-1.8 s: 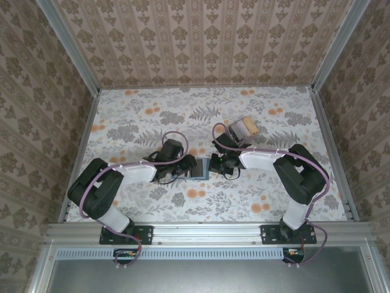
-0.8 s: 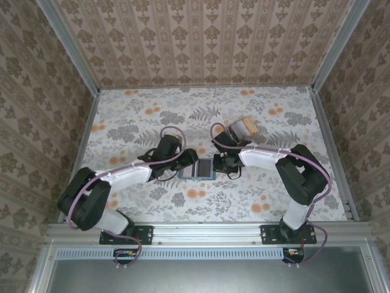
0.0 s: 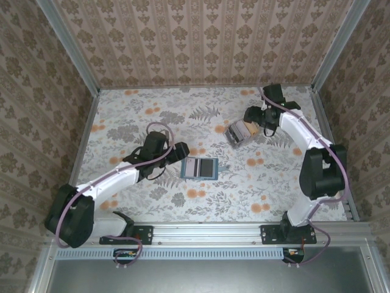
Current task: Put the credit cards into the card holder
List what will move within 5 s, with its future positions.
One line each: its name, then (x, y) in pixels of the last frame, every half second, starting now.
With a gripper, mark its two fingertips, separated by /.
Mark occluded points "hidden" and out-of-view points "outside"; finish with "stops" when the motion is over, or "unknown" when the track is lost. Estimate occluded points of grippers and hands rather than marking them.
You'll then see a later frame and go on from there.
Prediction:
robot's left gripper: (172, 156)/(186, 150) (163, 151)/(180, 144) (165, 151)/(181, 144) (167, 151)/(183, 145) (168, 150)/(183, 144) (168, 151)/(183, 144) (168, 152)/(184, 145) (169, 152)/(184, 145) (169, 153)/(184, 147) (171, 153)/(186, 146) (181, 144)/(191, 136)
robot's right gripper: (248, 119)/(263, 124) (240, 123)/(254, 129) (234, 131)/(246, 138) (236, 124)/(246, 124) (234, 133)/(242, 131) (235, 133)/(242, 131) (238, 131)/(244, 129) (240, 130)/(244, 128) (241, 129)/(243, 128) (239, 128)/(239, 128) (227, 131)/(227, 131)

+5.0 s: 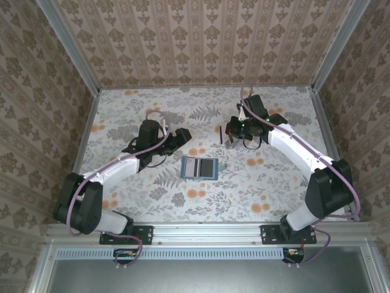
pale pink card with black stripe: (223, 134) (214, 132) (207, 129) (206, 128) (211, 134) (214, 146) (217, 159) (218, 165) (217, 165) (216, 165) (214, 163)
robot's left gripper: (181, 144)/(191, 136) (195, 133)/(200, 127) (203, 128)/(203, 128) (203, 127)/(203, 126) (193, 139)/(198, 132) (178, 153)/(188, 147) (175, 158)/(186, 153) (176, 163)/(186, 158) (180, 167)/(187, 163) (183, 168)/(188, 166) (184, 168)/(189, 166)
robot's right gripper: (227, 131)/(227, 131) (215, 129)/(215, 129) (212, 130)/(213, 131) (208, 130)/(210, 132) (213, 135)/(213, 135) (219, 159)/(219, 159) (217, 165)/(217, 165) (220, 166)/(220, 166) (219, 167)/(219, 167) (217, 166)/(217, 166) (216, 163)/(216, 163)

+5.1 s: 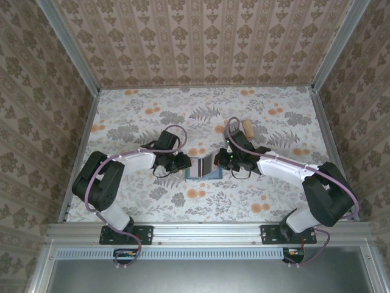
blue card holder: (204, 168) (206, 168) (206, 168) (206, 168) (206, 168) (206, 168) (206, 168) (207, 168) (211, 167) stops
pale pink card with black stripe: (213, 163) (209, 164) (208, 164) (208, 164) (208, 165) (207, 166) (204, 167) (201, 167) (207, 167) stops
robot's right gripper: (215, 163)/(215, 163) (210, 164)/(210, 164) (211, 165)/(211, 165) (209, 165)/(209, 165) (211, 165)/(211, 165) (208, 167)/(208, 167) (204, 168)/(204, 169) (201, 168)/(205, 169) (202, 166)/(211, 168) (205, 165)/(216, 168) (207, 164)/(215, 165)

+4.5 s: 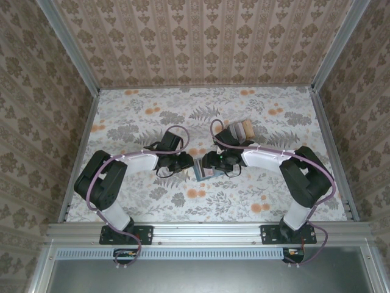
robot's left gripper: (188, 167)/(192, 165) (190, 165)/(195, 163) (191, 166)/(196, 164) (192, 165)/(196, 163) (188, 160)/(193, 159) (183, 151)/(192, 149) (181, 148)/(192, 144) (180, 148)/(192, 144) (179, 150)/(192, 146) stops
robot's right gripper: (205, 165)/(216, 168) (207, 164)/(215, 165) (206, 165)/(210, 166) (203, 165)/(208, 166) (210, 156)/(218, 157) (225, 143)/(234, 143) (234, 134)/(242, 134) (229, 135)/(238, 134) (231, 135)/(239, 133) (234, 134)/(239, 132) (237, 133)/(238, 132)

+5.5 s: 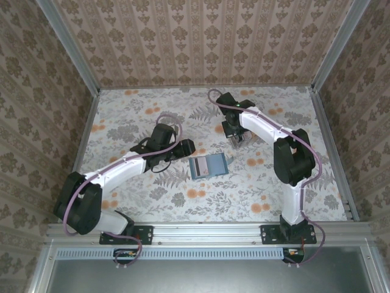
black credit card: (231, 134) (231, 127) (221, 132) (213, 134) (209, 134) (209, 133) (207, 142) (205, 156) (202, 163) (197, 163) (193, 163)
robot's left gripper: (180, 152)/(192, 148) (182, 152)/(194, 148) (189, 145)/(198, 138) (199, 138)/(204, 131) (202, 136)/(205, 130) (204, 134)/(204, 132) (200, 140)/(200, 140) (201, 157)/(201, 157) (200, 161)/(200, 161) (194, 161)/(194, 161) (189, 163)/(189, 163)
robot's right gripper: (237, 132)/(237, 132) (238, 130)/(238, 130) (228, 130)/(228, 130) (218, 134)/(218, 134) (215, 133)/(215, 134) (214, 134)/(214, 134) (218, 141)/(222, 143) (221, 157)/(226, 158) (224, 166)/(227, 167) (219, 169)/(221, 170) (219, 169)/(221, 170)

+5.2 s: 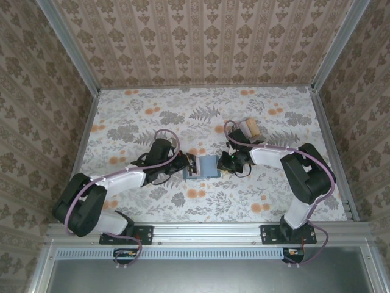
black credit card: (191, 163) (190, 162) (194, 159) (195, 162) (197, 164) (198, 165) (200, 165) stops
robot's left gripper: (188, 161)/(188, 161) (186, 160)/(186, 160) (190, 158)/(190, 158) (194, 162)/(194, 162) (193, 164)/(193, 164) (195, 164)/(195, 164) (196, 165)/(196, 165) stops

